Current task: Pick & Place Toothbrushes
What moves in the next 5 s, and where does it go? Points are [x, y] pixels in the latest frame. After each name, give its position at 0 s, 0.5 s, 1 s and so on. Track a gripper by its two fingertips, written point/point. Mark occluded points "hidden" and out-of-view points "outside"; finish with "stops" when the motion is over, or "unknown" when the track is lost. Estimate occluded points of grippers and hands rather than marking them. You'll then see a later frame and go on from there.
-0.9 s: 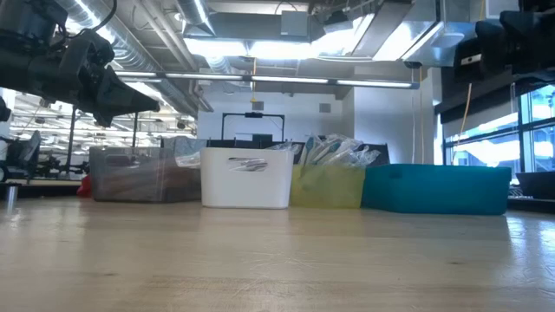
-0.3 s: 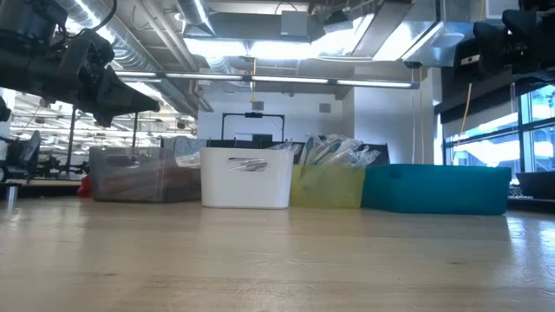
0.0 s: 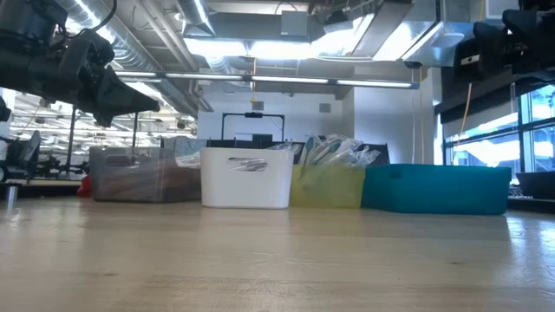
robot's right gripper: [504, 15]/[475, 27] [499, 17]/[478, 25] [497, 18]/[480, 24] [496, 18]/[481, 24] [500, 17]/[478, 26] [500, 16]/[477, 26] [497, 18]/[480, 24] [494, 19]/[482, 24] [493, 19]/[484, 23] [495, 18]/[482, 24] [498, 17]/[479, 25]

